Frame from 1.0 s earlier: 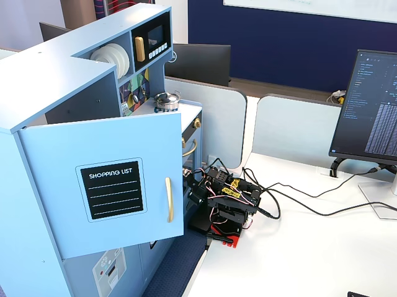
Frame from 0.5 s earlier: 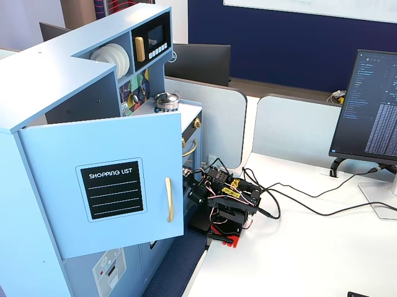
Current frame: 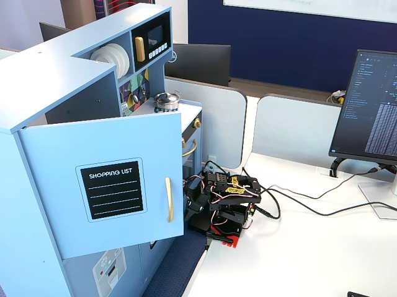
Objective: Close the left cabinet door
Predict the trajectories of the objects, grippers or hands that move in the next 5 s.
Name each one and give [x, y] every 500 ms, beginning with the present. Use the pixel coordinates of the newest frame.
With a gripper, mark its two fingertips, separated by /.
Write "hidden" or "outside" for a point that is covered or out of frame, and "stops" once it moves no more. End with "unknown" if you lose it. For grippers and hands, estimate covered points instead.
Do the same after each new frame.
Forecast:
blue cabinet door with shopping list: [109, 183] [109, 183] [109, 183] [109, 182] [108, 179] [96, 167] [82, 162] stops
black robot gripper: [183, 218]/[185, 221] [187, 216]/[192, 219] [194, 218]/[203, 221] [195, 223]/[206, 226] [178, 217]/[186, 223] [146, 197]/[153, 203] [124, 175]/[127, 181] [153, 189]/[155, 195] [178, 200]/[180, 203] [186, 207]/[188, 209] [186, 207]/[188, 209]

